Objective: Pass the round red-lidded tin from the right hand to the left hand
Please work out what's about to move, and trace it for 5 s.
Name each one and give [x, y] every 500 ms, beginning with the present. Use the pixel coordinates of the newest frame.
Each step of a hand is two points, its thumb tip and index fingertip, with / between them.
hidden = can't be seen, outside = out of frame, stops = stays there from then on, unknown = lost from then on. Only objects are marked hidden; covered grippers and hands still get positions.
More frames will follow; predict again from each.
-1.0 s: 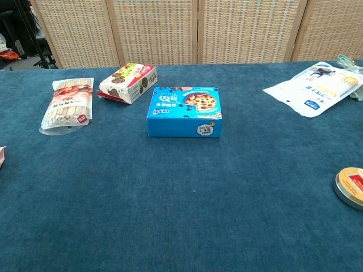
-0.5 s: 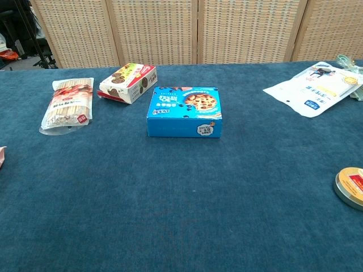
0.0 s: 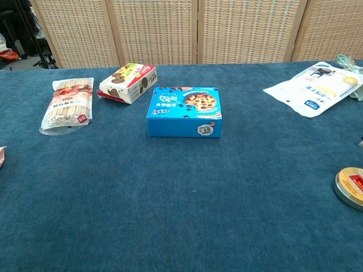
round yellow tin with red label: [358, 189] [358, 189] [337, 172] [261, 153] [174, 173] [137, 195] [130, 203] [130, 203] [130, 203] [130, 203] [126, 173]
left robot hand: outside outside outside outside outside outside outside [23, 219]/[104, 154] [63, 224]/[140, 163] [99, 226]/[167, 175] [108, 192]/[152, 159]
right robot hand: outside [362, 208]/[335, 163] [343, 194]/[316, 154] [270, 179]/[240, 135] [184, 199]/[154, 152] [167, 189]/[128, 126] [188, 151]/[143, 74] outside outside outside outside

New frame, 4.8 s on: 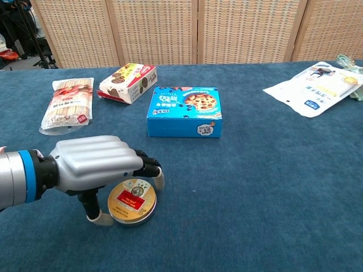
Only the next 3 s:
round yellow tin with red label: [132, 202] [118, 130] [107, 85] [114, 91] [126, 109] [129, 115] [129, 116]
left robot hand: [112, 222]/[161, 188] [102, 148]/[140, 116] [97, 101]/[124, 73] [109, 104]/[128, 79] [123, 122]/[138, 96] [124, 118]/[142, 77] outside

